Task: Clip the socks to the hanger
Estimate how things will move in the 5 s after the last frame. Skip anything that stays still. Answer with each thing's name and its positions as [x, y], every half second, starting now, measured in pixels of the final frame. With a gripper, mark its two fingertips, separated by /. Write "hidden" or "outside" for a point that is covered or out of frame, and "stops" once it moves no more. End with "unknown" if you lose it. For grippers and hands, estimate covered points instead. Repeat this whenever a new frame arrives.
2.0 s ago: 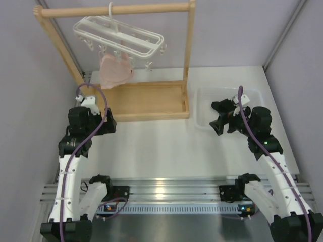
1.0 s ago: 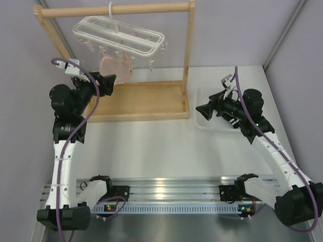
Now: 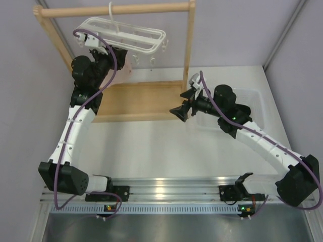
pink sock: [117, 69] [119, 73] [117, 71] [118, 73] [114, 70] [113, 71] [116, 74] [114, 71] [116, 73] [115, 75] [113, 76]
robot's left gripper: [118, 48]/[125, 49] [119, 50]/[122, 50] [124, 55]/[127, 55] [124, 54]/[127, 53] [125, 54]/[127, 53] [124, 53]/[126, 53] [123, 55]/[126, 55] [113, 56]/[122, 55] [108, 46]/[116, 48] [117, 48]/[121, 53] [118, 48]/[121, 53]
robot's right gripper: [170, 110]/[180, 95] [165, 106]/[174, 92] [143, 85]/[148, 78] [128, 74]/[134, 67] [123, 68]/[129, 61] [122, 62]/[127, 56] [121, 62]/[122, 61] [123, 62]/[124, 61] stops

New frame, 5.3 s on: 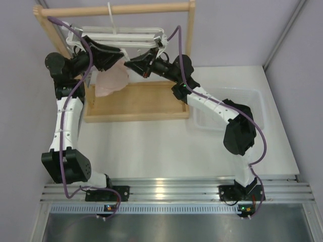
white clip hanger: [116, 37] [115, 36] [118, 36] [123, 36] [124, 36] [122, 36] [120, 37] stops
pink sock: [112, 76] [114, 75] [115, 74] [118, 70] [120, 70] [120, 72] [118, 73] stops
robot's left gripper: [120, 49]/[123, 52] [124, 51]/[125, 51] [124, 51]/[124, 51] [124, 52]/[124, 52] [125, 51]/[126, 51] [116, 54]/[122, 54] [114, 57]/[120, 56] [114, 52]/[120, 51] stops

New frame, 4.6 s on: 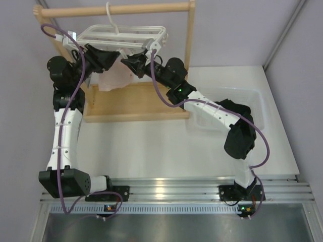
white clip hanger: [119, 37] [119, 37] [120, 37] [121, 37] [119, 36] [117, 36] [117, 36] [117, 35] [117, 35] [111, 36] [114, 35]
robot's left gripper: [113, 53]/[119, 52] [115, 53]/[121, 52] [118, 50]/[123, 50] [120, 52]/[123, 51] [119, 51]/[121, 51] [119, 52]/[121, 52] [119, 52]/[121, 52] [118, 52]/[121, 51] [119, 51]/[120, 51] stops
robot's right gripper: [122, 58]/[123, 57] [123, 59]/[124, 57] [123, 59]/[124, 57] [123, 59]/[124, 58] [123, 67]/[126, 62] [122, 63]/[126, 57] [120, 61]/[124, 56] [121, 58]/[122, 56] [121, 58]/[123, 56] [123, 82]/[132, 68] [164, 92]/[174, 74]

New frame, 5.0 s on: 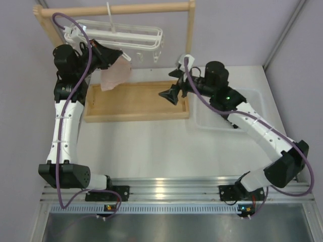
black sock with white stripes: [231, 111] [231, 111] [231, 111] [229, 111] [225, 100] [222, 96] [227, 111] [229, 114] [229, 114] [229, 113] [200, 90]
robot's right gripper: [159, 93]/[169, 74] [226, 105]/[236, 97] [240, 120]/[250, 116] [237, 116]/[238, 116] [229, 83]/[229, 82] [232, 79]/[233, 78] [242, 118]/[250, 113] [213, 109]/[217, 102] [206, 114]/[208, 109] [210, 106]/[210, 106] [200, 79]/[200, 79]

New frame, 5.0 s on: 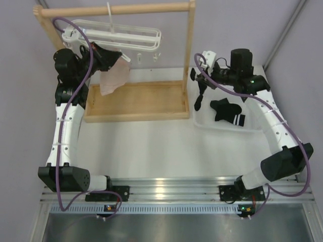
black sock with white stripes: [200, 90] [157, 91] [144, 90] [141, 86] [140, 85] [141, 83] [140, 83] [141, 82] [141, 83] [138, 81] [136, 82]
robot's left gripper: [120, 53]/[120, 53] [120, 53]/[120, 53] [121, 53]/[121, 53] [120, 54]/[120, 54] [120, 54]/[120, 54] [120, 54]/[120, 54] [120, 54]/[121, 54] [117, 61]/[125, 59] [113, 61]/[121, 59] [113, 61]/[121, 59] [119, 61]/[126, 62]
robot's right gripper: [196, 79]/[196, 78] [147, 75]/[147, 75] [135, 71]/[135, 71] [133, 69]/[134, 69] [131, 68]/[132, 67] [131, 66]/[132, 65] [128, 65]/[129, 65] [129, 65]/[129, 64] [129, 66]/[130, 65] [131, 74]/[133, 70] [144, 80]/[149, 70]

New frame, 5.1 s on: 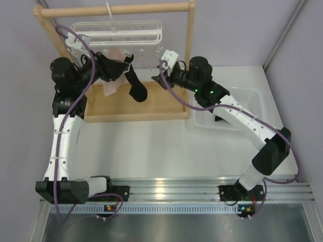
robot's left gripper: [122, 62]/[128, 63] [141, 59]/[149, 62] [138, 54]/[147, 55] [144, 55]/[144, 55] [146, 56]/[146, 56] [141, 53]/[145, 54] [135, 52]/[139, 52] [136, 51]/[141, 51] stops
robot's right gripper: [152, 76]/[157, 67] [158, 73]/[163, 65] [157, 71]/[162, 64] [151, 68]/[157, 60] [145, 66]/[152, 56] [141, 66]/[149, 55] [141, 65]/[148, 54] [141, 65]/[148, 55] [140, 64]/[148, 54] [138, 62]/[144, 52] [139, 57]/[141, 52]

